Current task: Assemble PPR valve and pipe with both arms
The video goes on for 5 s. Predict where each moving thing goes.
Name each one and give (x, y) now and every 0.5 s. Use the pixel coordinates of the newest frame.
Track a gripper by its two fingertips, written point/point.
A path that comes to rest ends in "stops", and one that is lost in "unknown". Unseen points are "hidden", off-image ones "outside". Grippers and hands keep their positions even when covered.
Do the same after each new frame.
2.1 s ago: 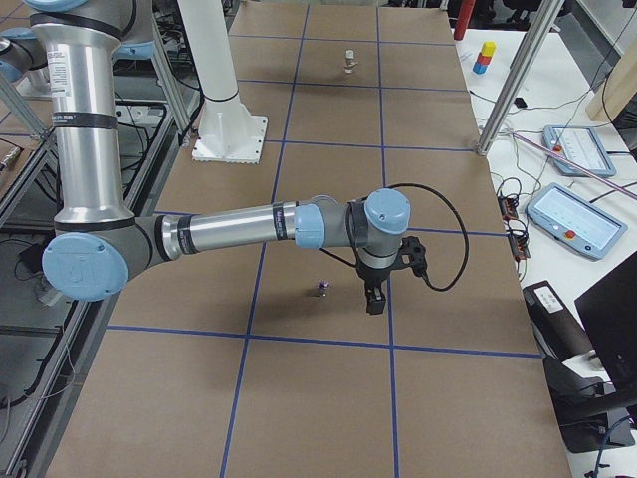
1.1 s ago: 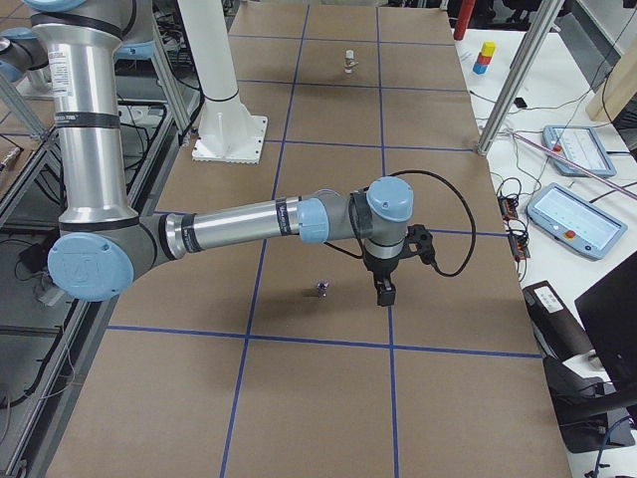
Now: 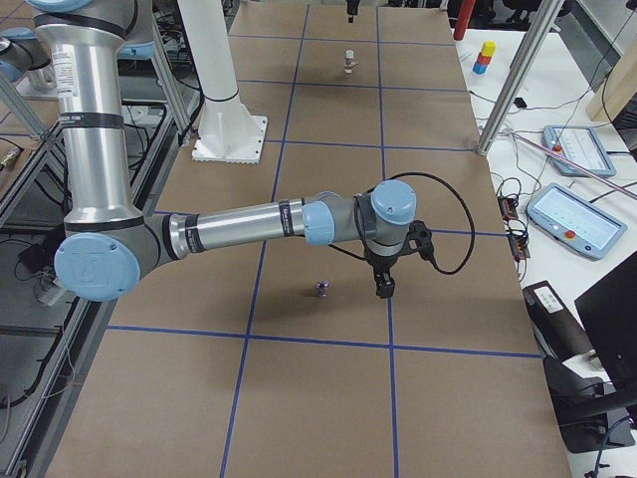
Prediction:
white PPR valve: (350, 62) (350, 62) (350, 62) (350, 62) (350, 62) (350, 62) (350, 62) (357, 67) (358, 87) (357, 112) (355, 130)
robot's left gripper: (354, 16)/(349, 23) (353, 36)/(350, 44) (350, 49)/(347, 58) (350, 55)/(347, 65) (349, 57)/(346, 66) (348, 58)/(345, 66) (347, 61)/(346, 65) (354, 64)/(353, 69) (353, 87)/(353, 92) (350, 116)/(352, 122) (351, 130)/(353, 136)

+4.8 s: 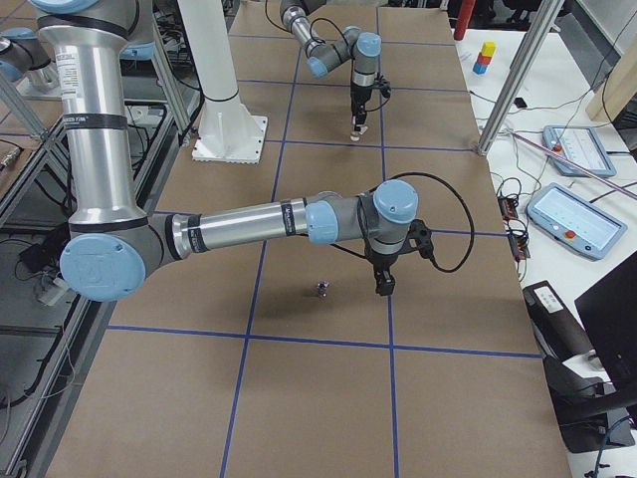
robot's left gripper: (352, 127)/(355, 133) (349, 132)/(351, 138) (349, 133)/(351, 139) (349, 133)/(351, 140) (349, 129)/(352, 140) (354, 111)/(358, 123) (346, 68)/(345, 79) (355, 24)/(349, 35) outside/(354, 3) outside outside
robot's right gripper: (370, 259)/(380, 290) (370, 260)/(379, 291) (370, 260)/(379, 291) (370, 260)/(379, 291) (370, 260)/(379, 291) (371, 258)/(380, 289) (368, 245)/(375, 275) (356, 236)/(361, 265) (339, 245)/(343, 272) (328, 264)/(334, 290) (324, 273)/(331, 298)

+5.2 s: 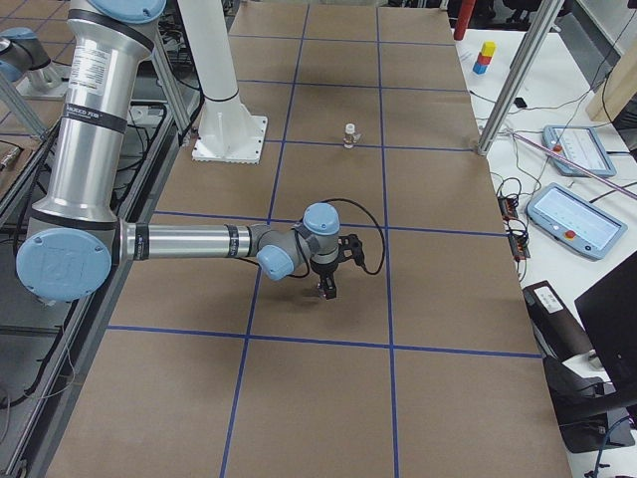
small metal pipe fitting: (322, 289) (322, 289) (322, 289) (322, 289) (323, 285) (340, 263) (351, 233) (353, 189) (355, 147) (355, 133) (354, 119)
robot's right gripper: (323, 273)/(330, 297) (323, 277)/(328, 292) (322, 279)/(326, 293) (323, 282)/(325, 289) (324, 279)/(327, 287) (338, 261)/(340, 268) (356, 227)/(358, 234) (364, 174)/(365, 181) (358, 139)/(357, 145) (356, 120)/(355, 125) (358, 112)/(356, 116)

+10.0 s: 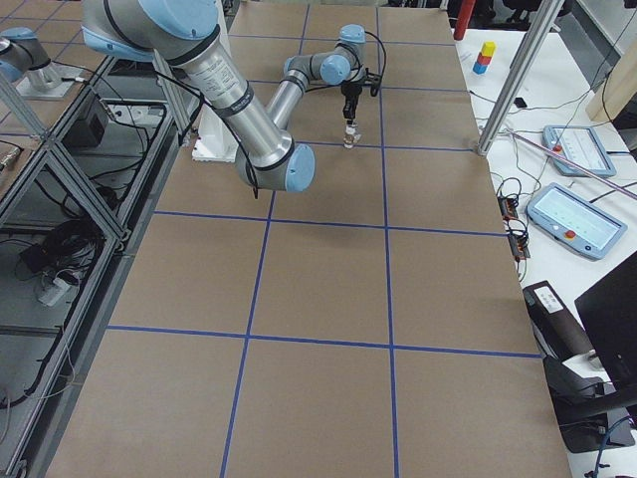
robot's right gripper: (352, 119)/(350, 125) (352, 119)/(350, 126) (358, 110)/(354, 122) (378, 112)/(378, 128) (399, 151)/(406, 170) (395, 216)/(408, 240) (376, 268)/(390, 296) (353, 297)/(362, 331) (345, 300)/(352, 335) stops

